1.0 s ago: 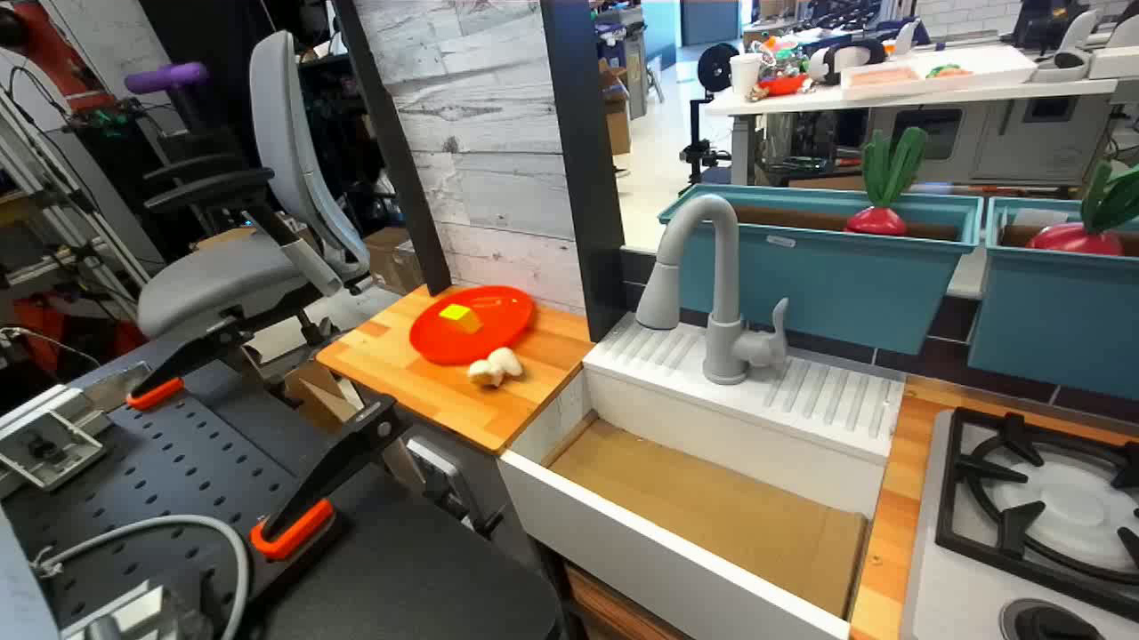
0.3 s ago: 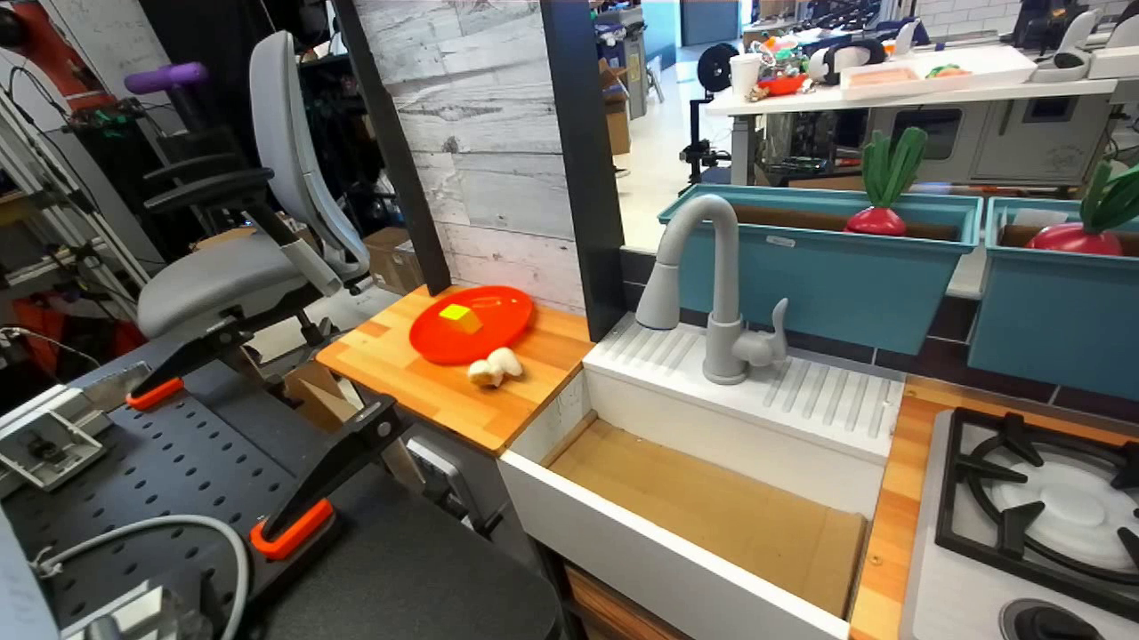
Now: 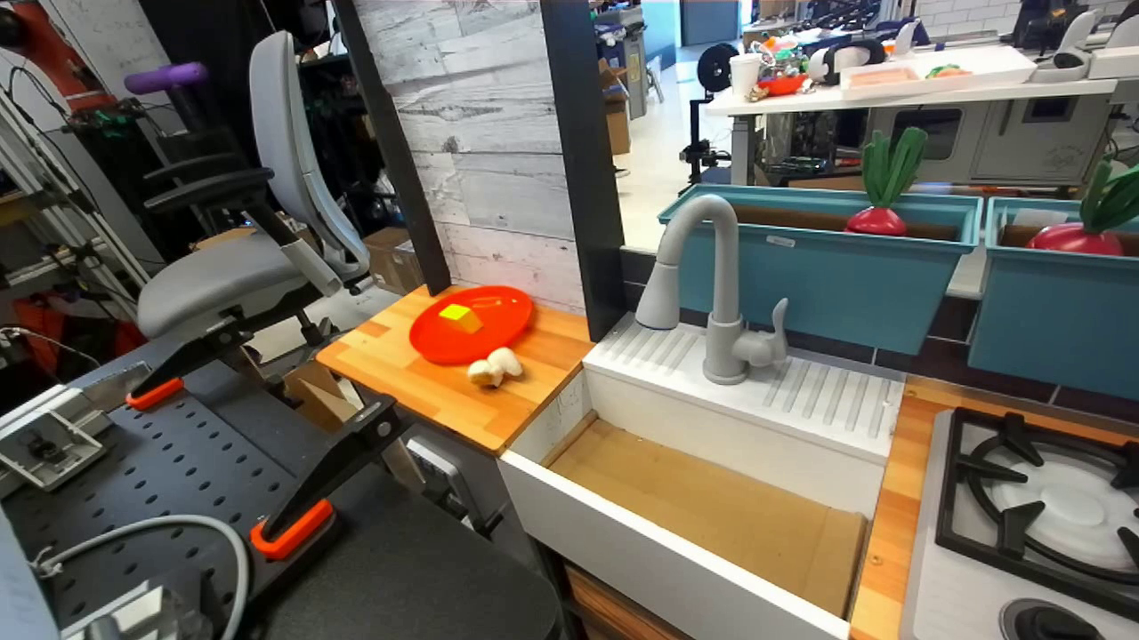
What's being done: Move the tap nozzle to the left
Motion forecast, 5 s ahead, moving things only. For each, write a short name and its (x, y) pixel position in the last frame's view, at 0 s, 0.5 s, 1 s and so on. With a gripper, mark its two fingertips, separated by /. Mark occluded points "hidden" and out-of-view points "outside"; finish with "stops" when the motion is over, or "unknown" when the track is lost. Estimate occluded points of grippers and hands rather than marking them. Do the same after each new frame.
gripper: outside (635, 89)/(531, 85) (693, 234)/(601, 208) (715, 275)/(634, 247) (686, 278)/(654, 266) (680, 279)/(670, 275) (709, 273)/(660, 257) (741, 259)/(645, 233) (722, 255)/(631, 231) (691, 262)/(640, 248) (674, 267)/(653, 261)

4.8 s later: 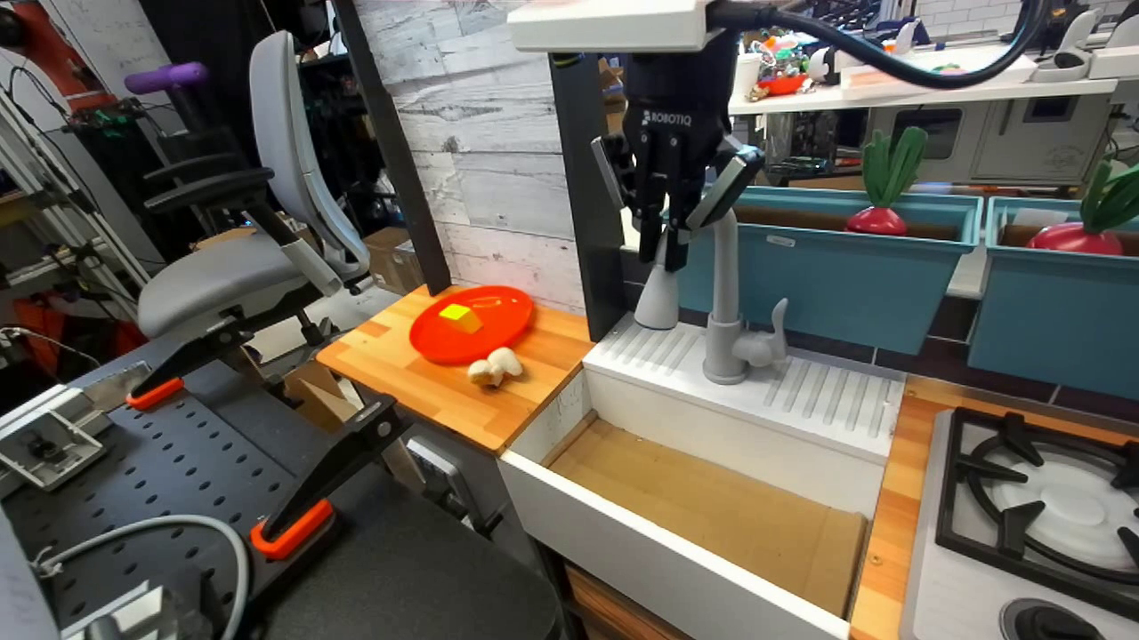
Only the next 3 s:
gripper: (675, 269)/(652, 262) (668, 262)/(648, 255) (658, 257)/(640, 248) (643, 247)/(628, 236) (639, 231)/(626, 220) (640, 232)/(616, 213) (643, 228)/(586, 189)

